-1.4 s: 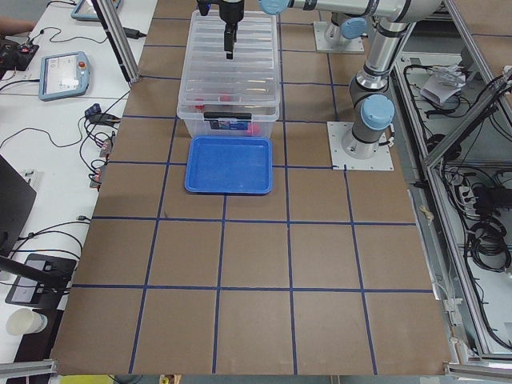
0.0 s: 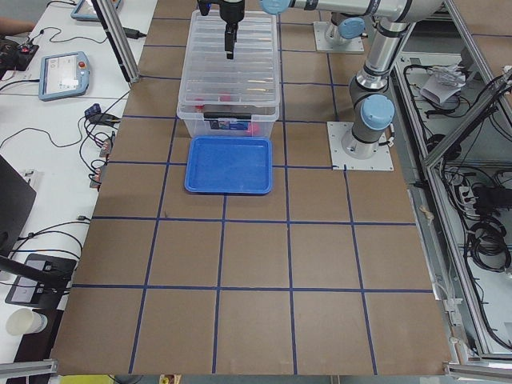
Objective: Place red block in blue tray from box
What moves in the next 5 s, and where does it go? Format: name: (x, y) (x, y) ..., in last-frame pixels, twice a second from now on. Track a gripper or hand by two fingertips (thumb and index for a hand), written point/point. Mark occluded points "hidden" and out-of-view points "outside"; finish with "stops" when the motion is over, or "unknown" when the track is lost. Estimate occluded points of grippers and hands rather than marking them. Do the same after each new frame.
clear plastic box lid: (230, 56) (230, 54) (230, 52) (231, 45) (232, 35) (233, 32) stops
black robot gripper: (230, 59)/(230, 53) (230, 59)/(230, 53) (230, 59)/(230, 53) (231, 59)/(231, 53) (231, 59)/(231, 53) (229, 69)/(229, 63) (226, 85)/(227, 78) (223, 99)/(224, 93) (221, 107)/(222, 101) (220, 113)/(221, 107) (220, 117)/(221, 111)
human hand: (32, 30)/(37, 25) (32, 30)/(37, 25) (32, 30)/(37, 25) (32, 30)/(37, 25) (32, 30)/(37, 25) (32, 30)/(37, 25) (32, 30)/(37, 25) (31, 31)/(36, 26) (26, 39)/(27, 41) (25, 44)/(22, 50) (25, 44)/(22, 50)

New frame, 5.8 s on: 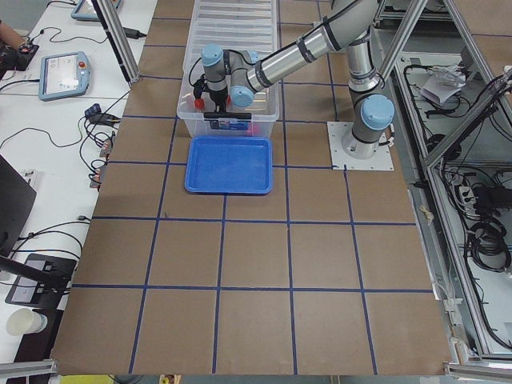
clear plastic box lid: (233, 30) (233, 30) (233, 30) (233, 30) (233, 30) (233, 30) (233, 31) (233, 33) (233, 37) (232, 48) (230, 59)
red block: hidden hidden (217, 87) (214, 95) (216, 120) (218, 149) (219, 164) (220, 167) stops
black robot gripper: (221, 122)/(222, 117) (217, 109)/(218, 103) (213, 95)/(215, 89) (210, 98)/(212, 92) (211, 124)/(213, 118) (213, 152)/(215, 146) (215, 144)/(217, 138) (218, 104)/(218, 97) (222, 71)/(220, 64) (227, 65)/(226, 58) (232, 59)/(231, 52)

